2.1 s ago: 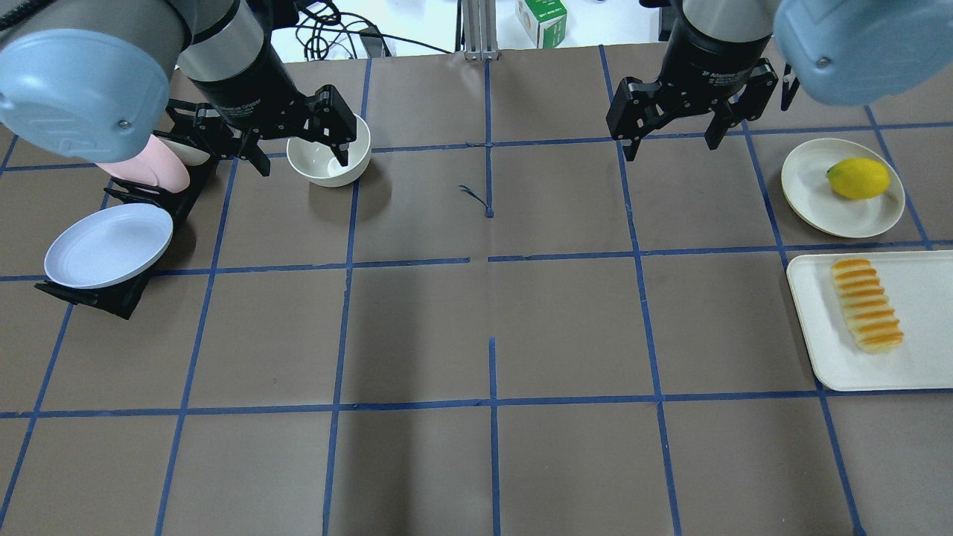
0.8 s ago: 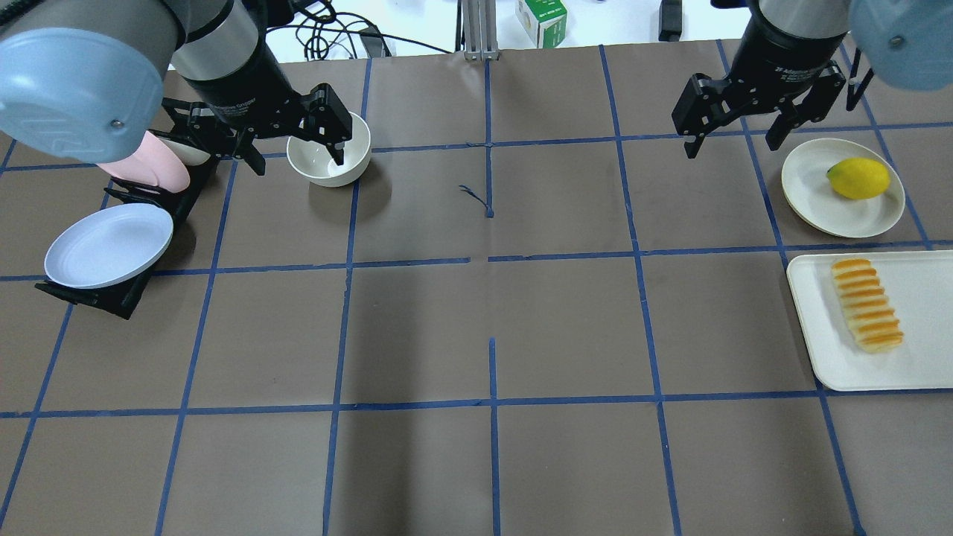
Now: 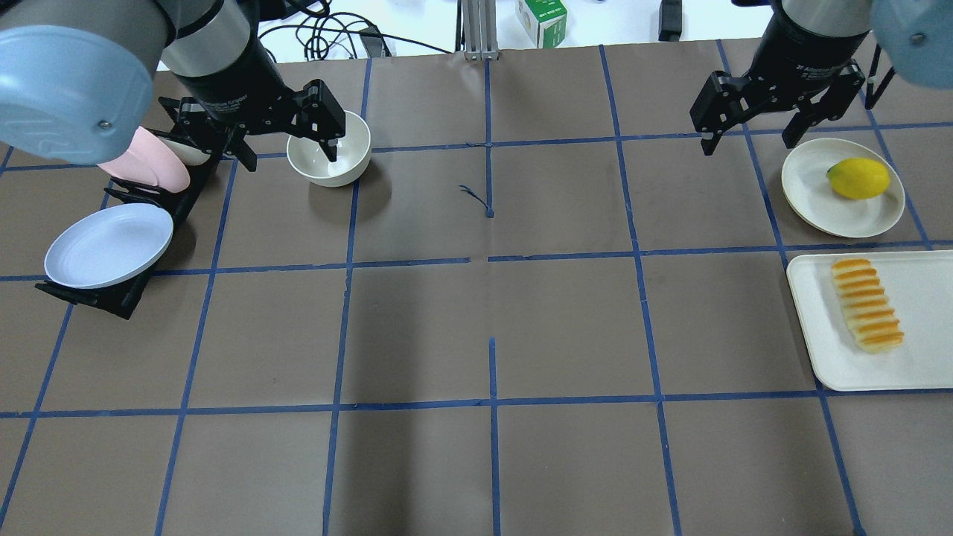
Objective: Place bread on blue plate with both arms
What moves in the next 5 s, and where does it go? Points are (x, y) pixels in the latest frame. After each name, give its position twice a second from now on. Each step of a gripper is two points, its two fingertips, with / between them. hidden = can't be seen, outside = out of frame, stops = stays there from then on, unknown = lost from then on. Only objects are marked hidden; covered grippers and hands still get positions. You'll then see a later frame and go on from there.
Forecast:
robot's right gripper: (707, 150)/(783, 143) (720, 148)/(795, 141) (731, 148)/(805, 140) (741, 153)/(814, 144) (742, 158)/(816, 150) (743, 158)/(816, 150) (742, 161)/(815, 152) (744, 165)/(816, 157) (771, 182)/(840, 174) (798, 198)/(865, 189) (814, 222)/(877, 212)

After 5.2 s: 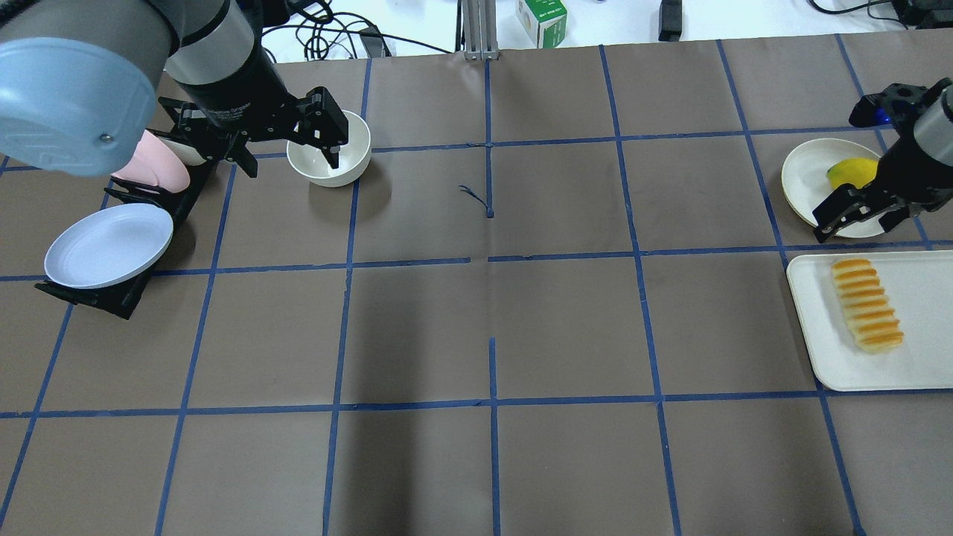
robot's left gripper: (259, 170)/(333, 161) (261, 171)/(334, 163) (236, 167)/(311, 159) (231, 165)/(305, 157) (123, 166)/(195, 145) (9, 206)/(74, 176) (6, 247)/(59, 219) (19, 275)/(60, 251) (57, 270)/(60, 268) (52, 265)/(52, 265) (16, 266)/(16, 266)
robot's right gripper: (819, 236)/(881, 226) (815, 270)/(874, 260) (837, 292)/(893, 280) (842, 296)/(897, 284) (845, 303)/(899, 292) (840, 306)/(893, 296) (842, 307)/(894, 297) (838, 307)/(890, 297) (838, 305)/(886, 296) (846, 304)/(872, 300) (857, 302)/(864, 301)

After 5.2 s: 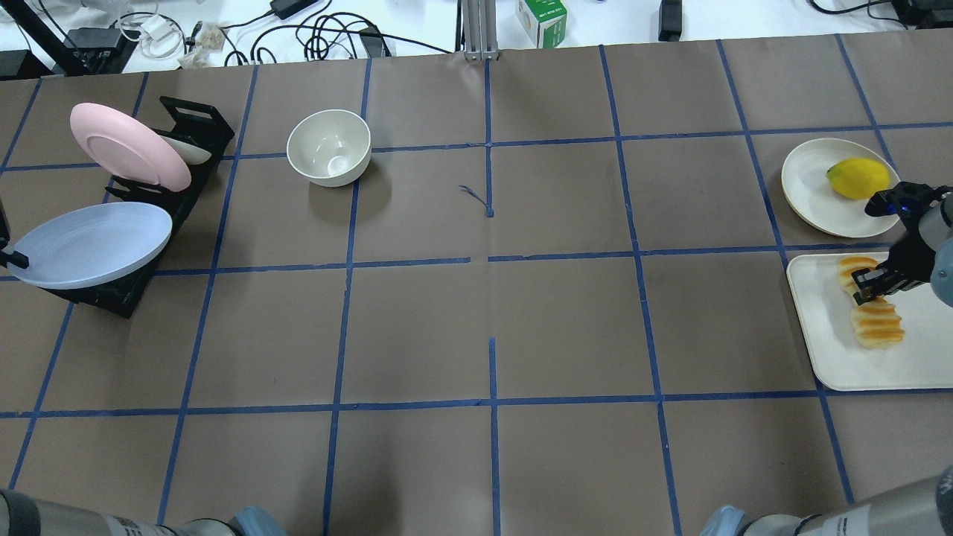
blue plate: (89, 246) (248, 227) (406, 208) (458, 232) (485, 266) (490, 272) stops
ridged bread loaf: (871, 302) (872, 283) (872, 263) (829, 246) (774, 230) (677, 244) (575, 262) (510, 273) (498, 276) stops
robot's left gripper: (20, 266)/(20, 266) (151, 214)/(151, 214) (342, 187)/(342, 187) (427, 236)/(427, 236) (438, 253)/(438, 253) (417, 237)/(443, 238) (334, 190)/(388, 194) (264, 177)/(330, 184) (245, 176)/(316, 178) (241, 170)/(312, 171) (234, 170)/(305, 170)
robot's right gripper: (860, 300)/(867, 299) (866, 292)/(873, 291) (863, 267)/(870, 266) (834, 229)/(841, 228) (737, 221)/(745, 220) (649, 222)/(656, 222) (543, 242)/(550, 242) (508, 266)/(515, 266) (489, 273)/(522, 278) (478, 245)/(531, 253) (565, 202)/(626, 205)

